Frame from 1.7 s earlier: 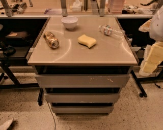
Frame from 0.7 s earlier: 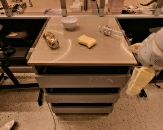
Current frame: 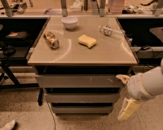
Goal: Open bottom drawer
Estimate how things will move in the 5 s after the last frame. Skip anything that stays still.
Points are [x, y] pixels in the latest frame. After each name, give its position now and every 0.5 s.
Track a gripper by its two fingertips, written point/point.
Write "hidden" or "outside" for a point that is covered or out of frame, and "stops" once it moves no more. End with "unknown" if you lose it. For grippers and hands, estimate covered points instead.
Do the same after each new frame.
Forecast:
robot gripper with yellow fingers: [116, 76]/[120, 119] [116, 83]/[120, 124] [115, 91]/[118, 128] [113, 100]/[115, 129] [112, 104]/[114, 129] [111, 106]/[113, 129] [111, 105]/[113, 129] [110, 104]/[112, 129] [110, 104]/[111, 129] [110, 104]/[109, 129] [108, 105]/[106, 129]

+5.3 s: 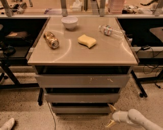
gray drawer: [82, 108] [82, 108] [82, 108] [82, 108] [82, 108] [82, 108] [82, 109] [82, 110] [82, 110] [82, 112] [82, 113]
robot gripper with yellow fingers: [108, 104]/[106, 127] [107, 103]/[104, 125] [106, 103]/[103, 124] [104, 103]/[102, 123] [103, 103]/[101, 123] [102, 104]/[99, 118] [100, 105]/[98, 112] [99, 108]/[98, 114] [99, 108]/[98, 115] [100, 110]/[99, 117] [100, 112]/[100, 119]

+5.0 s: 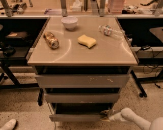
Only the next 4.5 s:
gray drawer: [82, 113] [82, 114] [81, 116] [82, 116] [82, 115] [82, 115] [82, 114] [82, 116] [82, 117] [82, 117]
robot gripper with yellow fingers: [100, 112]/[100, 119] [102, 116]/[102, 123] [105, 120]/[104, 125] [105, 120]/[105, 125] [106, 118]/[105, 126] [106, 117]/[106, 128] [106, 115]/[107, 129] [106, 119]/[106, 128] [106, 123]/[107, 129] [106, 124]/[107, 129]

